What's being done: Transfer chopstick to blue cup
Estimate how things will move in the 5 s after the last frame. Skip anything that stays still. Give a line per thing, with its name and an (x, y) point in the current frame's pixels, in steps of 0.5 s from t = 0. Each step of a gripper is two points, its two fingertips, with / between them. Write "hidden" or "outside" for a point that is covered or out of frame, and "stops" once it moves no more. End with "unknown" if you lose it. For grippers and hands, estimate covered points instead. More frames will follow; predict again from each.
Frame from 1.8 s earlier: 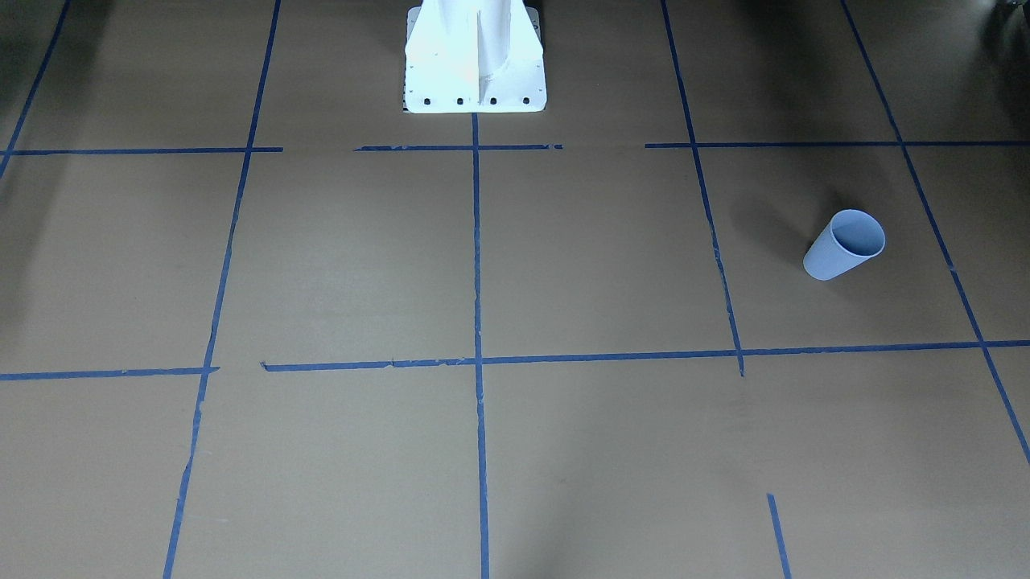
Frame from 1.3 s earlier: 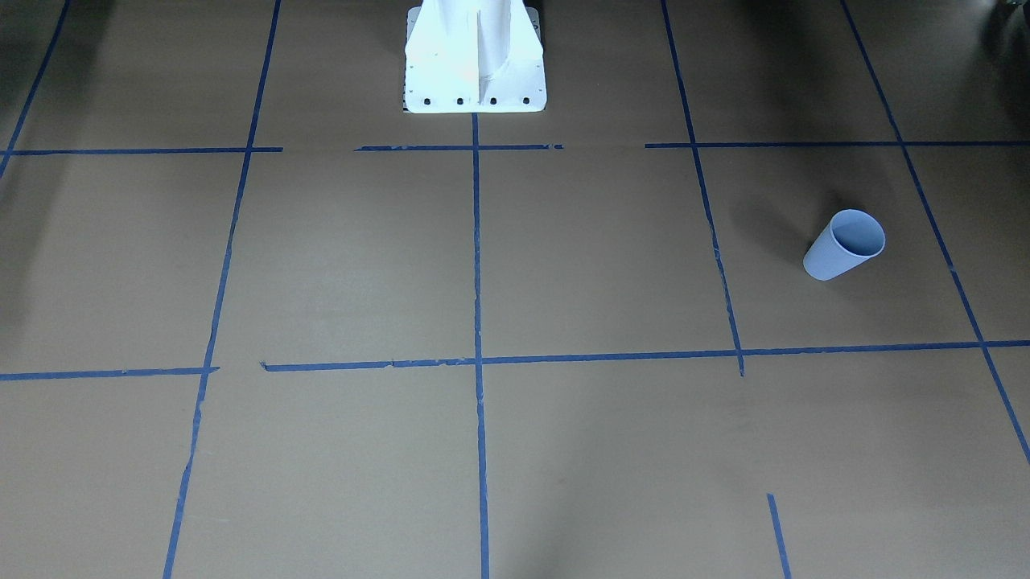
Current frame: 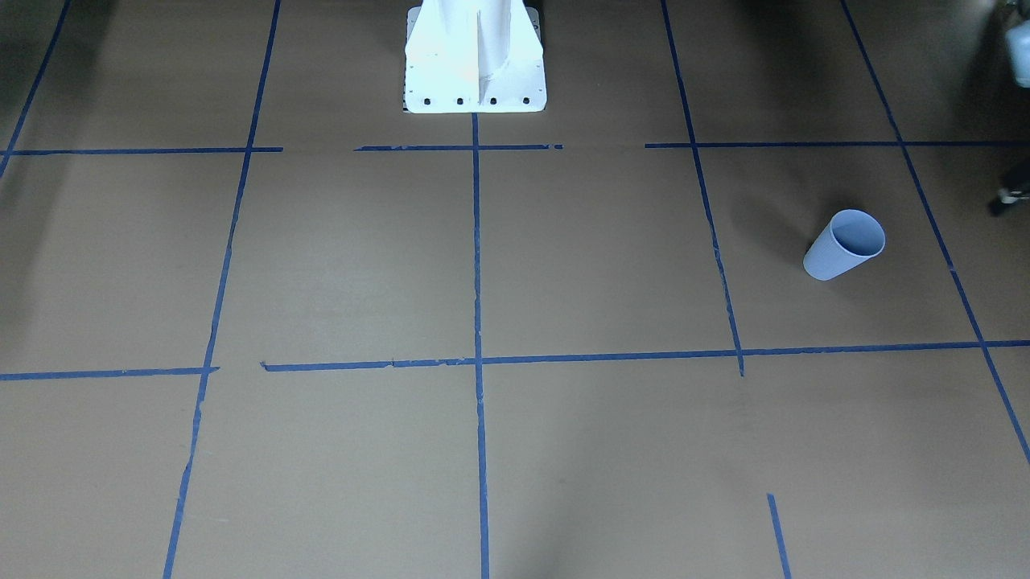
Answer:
blue cup: (843, 244) (843, 244) (843, 244) (842, 246) (833, 247) (732, 233) (630, 220) (563, 222) (525, 237) (486, 252) (478, 253)
robot's left gripper: outside/(993, 217) (944, 228)/(892, 222) (911, 236)/(860, 231) (897, 243)/(848, 237) (861, 251)/(854, 251) (830, 227)/(827, 226) (694, 217)/(691, 217) (531, 237)/(528, 238) (502, 260)/(498, 260) (503, 256)/(500, 256) (508, 250)/(494, 251)

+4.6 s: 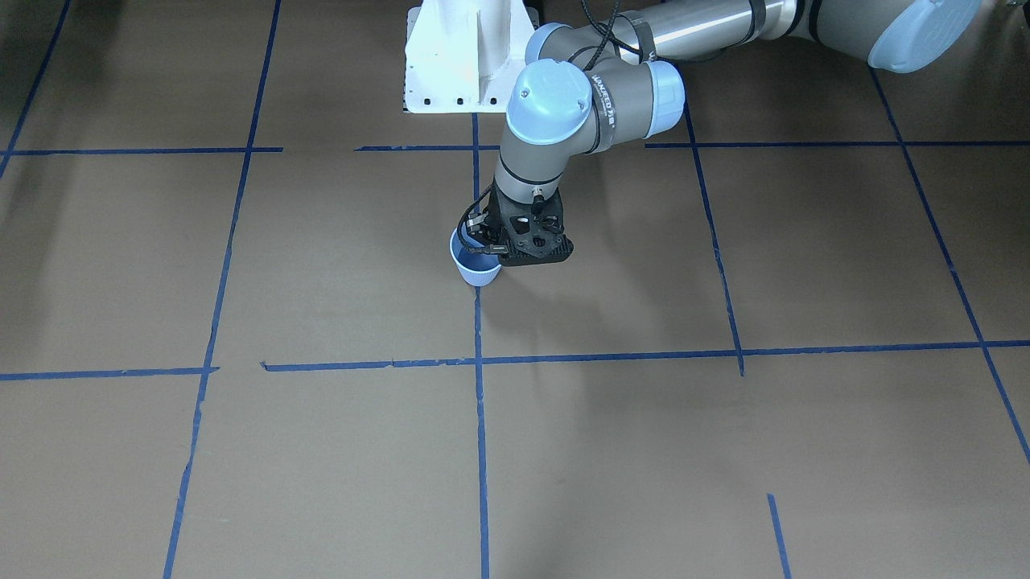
robot's left gripper: (502, 254)/(499, 254) (516, 247)/(490, 249) (575, 219)/(513, 222) (707, 192)/(640, 188) (735, 193)/(667, 188) (735, 193)/(667, 188) (734, 192)/(666, 188) (733, 188)/(665, 183) (734, 185)/(666, 179) stops

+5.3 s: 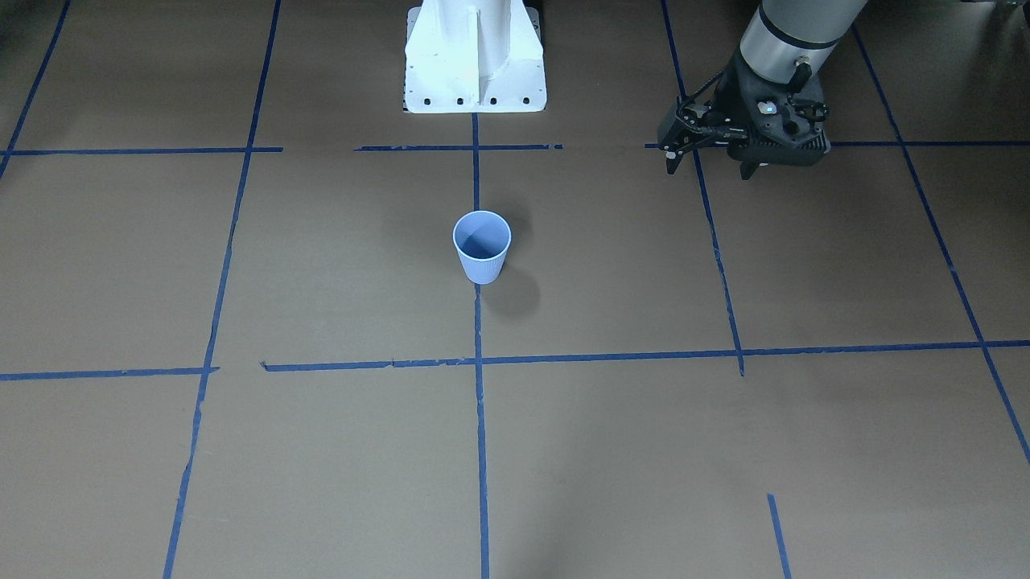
pink chopstick: hidden hidden hidden hidden hidden hidden hidden (114, 169) (314, 146) (398, 154) (461, 166)
robot's left gripper: (736, 180)/(669, 174) (736, 179)/(668, 173) (736, 177)/(668, 172) (735, 176)/(668, 171) (736, 175)/(668, 169) (763, 167)/(696, 162) (882, 178)/(809, 171) (1025, 196)/(945, 184) outside outside outside
robot's right gripper: outside outside outside outside outside outside outside (80, 109)/(72, 108) (308, 90)/(300, 90) (447, 108)/(440, 108) (488, 124)/(481, 124)

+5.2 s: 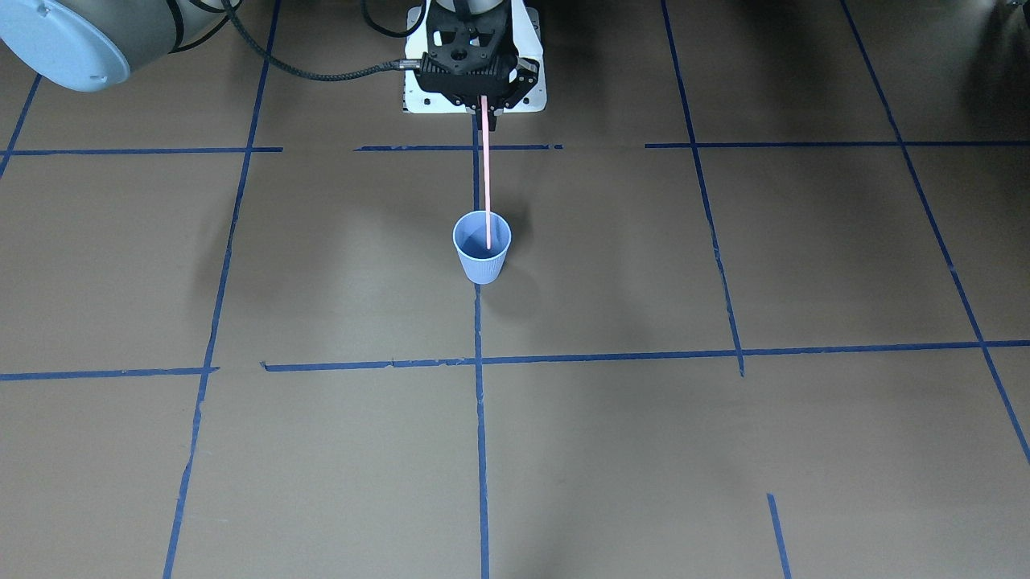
pink chopstick: (486, 170) (487, 184) (487, 198) stops
robot's right gripper: (488, 130)/(481, 130) (486, 137)/(477, 136) (497, 146)/(445, 144) (352, 152)/(279, 151) (173, 181)/(92, 182) outside outside outside outside outside outside

